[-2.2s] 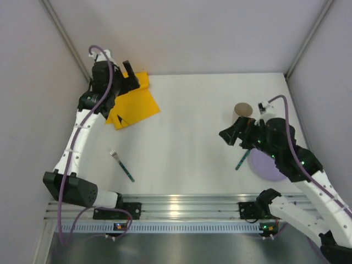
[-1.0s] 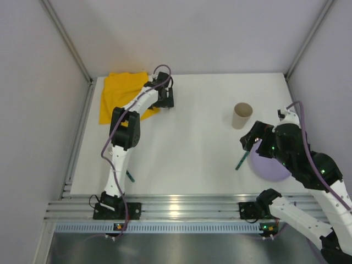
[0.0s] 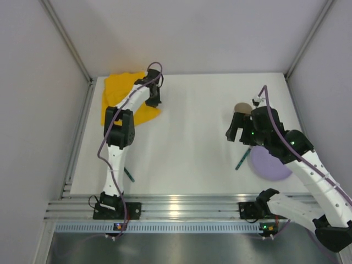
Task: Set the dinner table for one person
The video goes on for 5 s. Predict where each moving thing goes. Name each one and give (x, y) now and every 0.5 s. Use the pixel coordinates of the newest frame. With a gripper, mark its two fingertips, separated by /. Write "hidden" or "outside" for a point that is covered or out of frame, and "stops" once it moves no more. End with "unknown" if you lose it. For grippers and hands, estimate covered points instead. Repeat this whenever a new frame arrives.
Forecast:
yellow printed placemat: (128, 100) (193, 125) (200, 131) (200, 131) (198, 132) (192, 135) (187, 141) (186, 148) stops
robot's left gripper: (156, 107)/(156, 107) (207, 129)/(223, 135) (162, 125)/(181, 124) (164, 135)/(176, 135) (172, 135)/(172, 135) (170, 140)/(170, 140) (141, 140)/(141, 140) (128, 154)/(145, 148) (145, 128)/(159, 125) (158, 123)/(165, 123) (163, 124)/(163, 124)
robot's right gripper: (227, 133)/(249, 136) (234, 138)/(255, 140) (231, 141)/(252, 142) (223, 148)/(243, 149) (216, 154)/(233, 156) (213, 152)/(214, 152) (226, 153)/(226, 153) (222, 158)/(240, 160) (202, 122)/(220, 122) (201, 126)/(217, 125) (210, 126)/(210, 126)

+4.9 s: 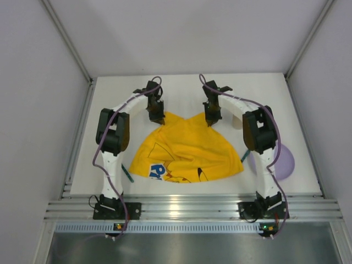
yellow printed placemat: (186, 150) (185, 140) stops
beige cup: (242, 116) (249, 117) (259, 118) (267, 121) (268, 125) (258, 118) (239, 87) (224, 104) (223, 108) stops
robot's left gripper: (164, 124)/(164, 124) (137, 118)/(137, 118) (130, 117)/(146, 114) (136, 131)/(153, 127) (144, 133)/(161, 131) (146, 134)/(162, 133) (148, 135)/(165, 134) (146, 137)/(163, 136) (143, 138)/(160, 137) (133, 138)/(152, 135) (108, 162)/(124, 152)
robot's right gripper: (209, 126)/(209, 126) (230, 116)/(230, 116) (218, 109)/(234, 112) (281, 105)/(294, 118) (276, 114)/(285, 128) (267, 122)/(267, 123) (244, 75)/(245, 75) (216, 97)/(217, 97) (212, 105)/(219, 105) (210, 94)/(225, 95) (214, 125)/(230, 125)

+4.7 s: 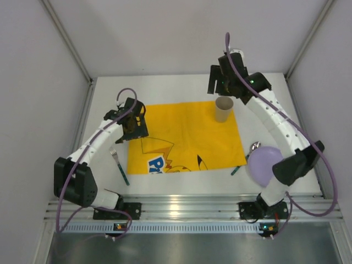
green-handled fork: (120, 167) (120, 167) (120, 166) (121, 152) (131, 121) (151, 131) stops
purple plate: (271, 167) (271, 167) (271, 167) (271, 167) (271, 167) (271, 167) (271, 167) (274, 166) (282, 161) (243, 119) (203, 119)
robot's left gripper: (123, 141)/(142, 137) (108, 164)/(122, 154) (117, 170)/(125, 164) (113, 153)/(113, 153) (142, 119)/(143, 119) (144, 131)/(154, 130) (141, 130)/(156, 128) (138, 135)/(152, 134) (138, 134)/(152, 134) (128, 127)/(144, 125) (109, 132)/(128, 127)
robot's right gripper: (211, 89)/(228, 90) (216, 131)/(233, 130) (220, 130)/(236, 128) (222, 124)/(239, 122) (228, 128)/(245, 126) (236, 143)/(256, 144) (245, 156)/(260, 163) (248, 159)/(250, 160) (264, 148)/(264, 148) (230, 96)/(231, 96) (178, 120)/(179, 120)

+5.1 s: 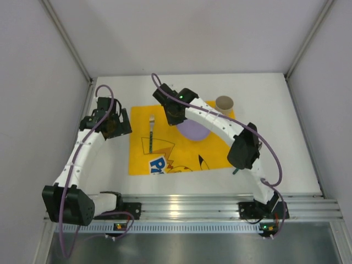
purple plate: (194, 123) (184, 129) (181, 131) stops
green-handled spoon: (247, 157) (247, 157) (247, 157) (247, 157) (247, 157) (253, 158) (242, 129) (223, 129) (210, 141) stops
robot's left gripper: (108, 137)/(127, 131) (105, 143)/(125, 137) (115, 142)/(134, 136) (131, 141)/(149, 138) (133, 141)/(150, 138) (133, 135)/(151, 133) (133, 136)/(151, 133) (129, 135)/(147, 131) (121, 144)/(140, 139) (120, 147)/(139, 142) (129, 129)/(148, 125)
robot's right gripper: (175, 123)/(176, 123) (159, 137)/(166, 135) (207, 124)/(220, 124) (252, 146)/(260, 152) (247, 155)/(255, 160) (253, 158)/(254, 159) (258, 117)/(258, 117) (217, 122)/(218, 122) (209, 136)/(210, 136) (203, 135)/(217, 132) (209, 140)/(227, 135)

